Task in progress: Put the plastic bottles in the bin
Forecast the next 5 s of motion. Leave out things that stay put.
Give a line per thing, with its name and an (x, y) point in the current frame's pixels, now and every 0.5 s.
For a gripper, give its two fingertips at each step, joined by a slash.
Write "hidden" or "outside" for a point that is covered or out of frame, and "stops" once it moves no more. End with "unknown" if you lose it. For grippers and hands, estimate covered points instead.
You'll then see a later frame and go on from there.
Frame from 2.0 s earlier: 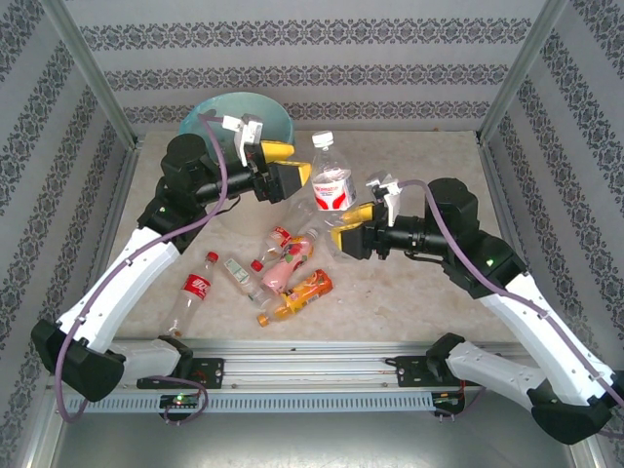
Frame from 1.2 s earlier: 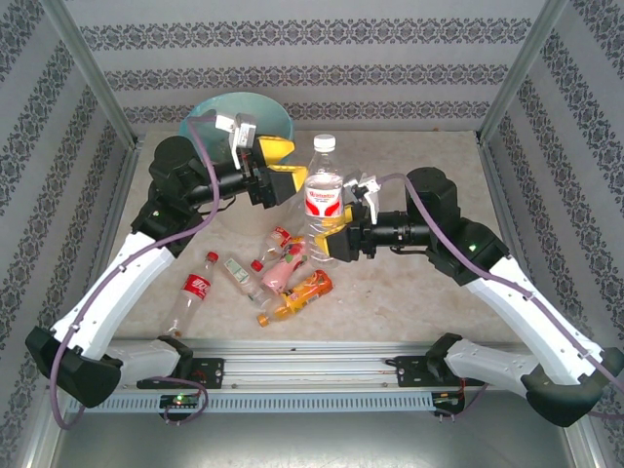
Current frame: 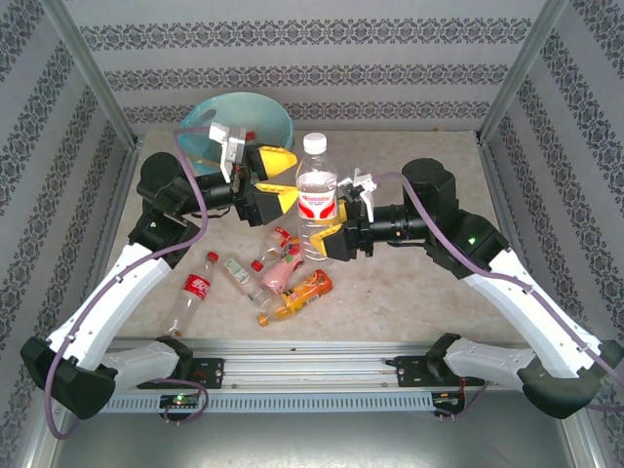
clear water bottle with red and white label: (317, 201) (308, 195) (303, 193) (294, 191) (285, 184) (259, 156) (232, 128) (212, 108) (220, 121) (227, 133) (233, 143)
robot's left gripper: (297, 162)/(299, 193) (306, 173)/(303, 204) (308, 175)/(305, 201) (310, 177)/(306, 197) (301, 170)/(300, 190) (266, 137)/(280, 154) (218, 87)/(244, 94) (202, 95)/(224, 97) (205, 103)/(227, 104) (199, 109)/(230, 111) (198, 108)/(231, 110)
robot's right gripper: (311, 239)/(315, 222) (304, 235)/(309, 218) (299, 234)/(305, 216) (292, 233)/(298, 214) (298, 230)/(308, 201) (327, 213)/(349, 184) (333, 209)/(356, 183) (344, 216)/(367, 192) (344, 216)/(367, 193) (339, 215)/(362, 193) (338, 215)/(361, 193)

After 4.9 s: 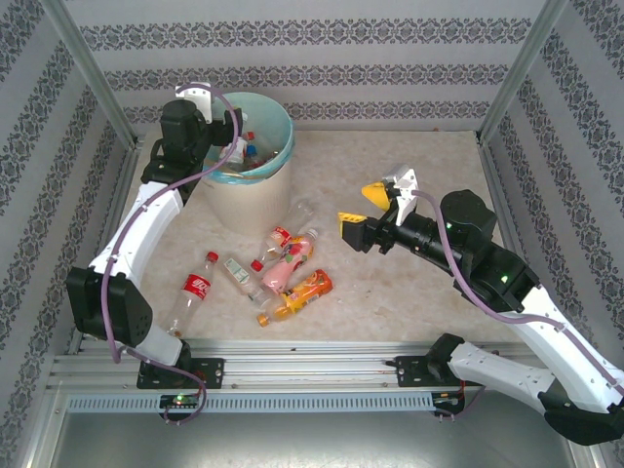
robot's left gripper: (198, 108)/(232, 110) (208, 117)/(236, 120) (224, 139)/(241, 141) (226, 139)/(242, 141) (219, 132)/(248, 135) (191, 99)/(227, 103) (186, 174)/(221, 186) (191, 219)/(223, 230) (183, 223)/(217, 232) stops
robot's right gripper: (338, 215)/(361, 193) (341, 216)/(364, 193) (338, 216)/(361, 193) (337, 216)/(360, 194) (335, 216)/(358, 194) (319, 219)/(344, 203) (291, 286)/(311, 261) (297, 302)/(291, 268) (303, 308)/(294, 280) (306, 309)/(298, 284) (311, 307)/(305, 288)

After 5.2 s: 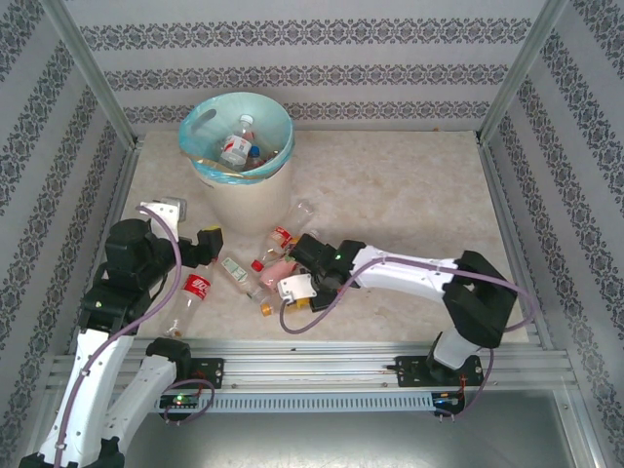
orange soda bottle: (303, 298) (329, 273) (336, 251) (316, 234) (297, 225) (294, 225) (289, 214) (264, 165) (252, 122) (247, 147) (241, 148)
robot's left gripper: (183, 220)/(218, 228) (194, 186)/(228, 200) (239, 147)/(263, 164) (293, 167)/(302, 198) (296, 181)/(298, 201) (292, 184)/(294, 201) (283, 177)/(287, 192) (232, 125)/(249, 133) (236, 84)/(256, 88) (244, 109)/(262, 114) (239, 106)/(257, 110)
robot's right gripper: (314, 304)/(308, 284) (328, 298)/(328, 277) (352, 254)/(363, 236) (324, 230)/(331, 215) (288, 245)/(292, 229) (288, 247)/(291, 229) (288, 244)/(297, 216) (349, 196)/(380, 175) (350, 196)/(382, 178) (357, 204)/(388, 187) (356, 208)/(386, 192)

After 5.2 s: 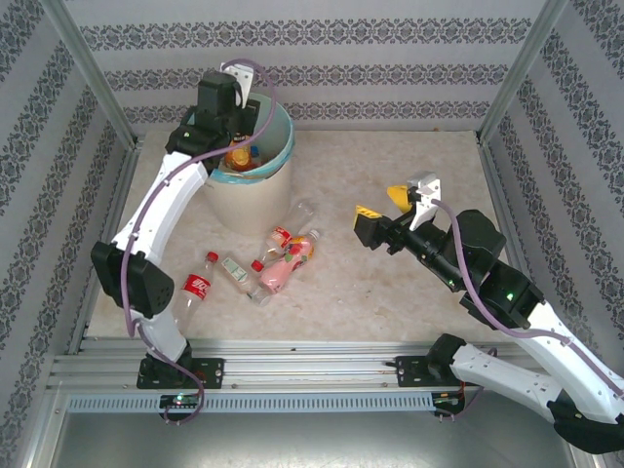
robot's left gripper: (232, 99)/(249, 104) (246, 124)/(261, 130) (236, 134)/(262, 142) (234, 108)/(263, 116) (217, 118)/(247, 125) (183, 175)/(215, 181) (160, 229)/(196, 228) (138, 241)/(177, 233) (133, 242)/(172, 232) stops
robot's right gripper: (356, 208)/(386, 192) (354, 209)/(384, 193) (351, 211)/(381, 195) (346, 211)/(376, 196) (320, 214)/(348, 199) (266, 245)/(286, 223) (228, 285)/(246, 264) (226, 282)/(246, 264) (227, 280)/(247, 263) (227, 280)/(243, 264) (229, 278)/(242, 265)

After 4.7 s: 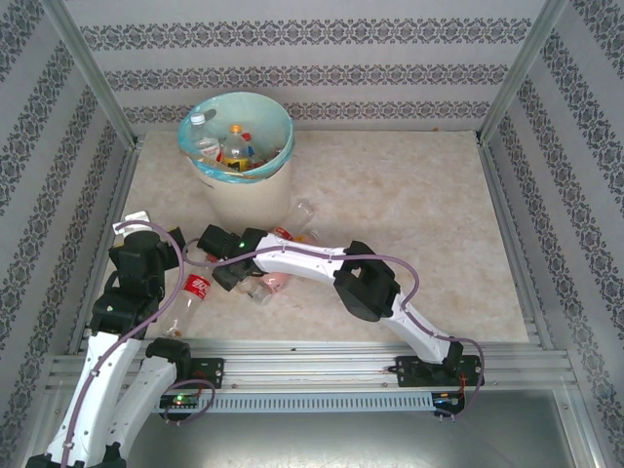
clear bottle with white and green label: (243, 278) (244, 279) (241, 275) (259, 250) (276, 226) (287, 207) (270, 214) (266, 214) (259, 185) (236, 115) (244, 128)
robot's left gripper: (131, 243)/(171, 232) (131, 242)/(170, 231) (130, 238)/(170, 227) (136, 206)/(181, 205) (218, 177)/(241, 191) (248, 168)/(250, 189) (263, 185)/(257, 208) (260, 191)/(258, 206) (251, 171)/(254, 183) (220, 96)/(237, 99) (236, 112)/(253, 114)
robot's right gripper: (227, 279)/(242, 264) (229, 278)/(242, 265) (222, 272)/(236, 260) (233, 265)/(246, 253) (294, 204)/(308, 194) (280, 201)/(287, 188) (266, 211)/(269, 196) (263, 214)/(266, 198) (289, 208)/(304, 178) (330, 187)/(359, 169) (335, 194)/(363, 178)

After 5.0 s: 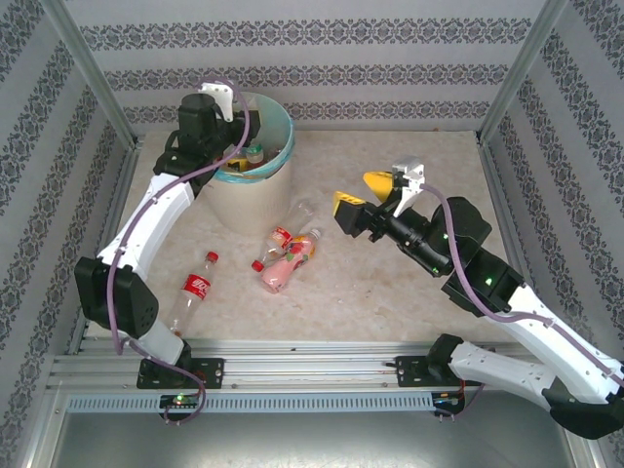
clear water bottle with red and white label: hidden hidden (205, 147) hidden hidden hidden hidden (203, 161) stops
clear bottle with white and green label: (244, 128) (252, 128) (251, 127) (252, 127) (254, 127) (255, 127) (258, 139) (259, 152) stops
robot's left gripper: (235, 112)/(253, 114) (239, 114)/(257, 115) (235, 112)/(253, 112) (233, 107)/(251, 107) (232, 108)/(250, 109) (244, 113)/(262, 118) (241, 119)/(271, 133) (232, 100)/(265, 111) (220, 140)/(253, 159) (222, 204)/(248, 229) (229, 233)/(251, 259)
robot's right gripper: (335, 194)/(363, 178) (336, 197)/(363, 184) (335, 201)/(362, 188) (332, 203)/(360, 191) (330, 204)/(358, 193) (326, 205)/(353, 194) (315, 203)/(342, 191) (317, 205)/(345, 194) (314, 226)/(342, 207) (304, 250)/(316, 214) (297, 268)/(295, 231)

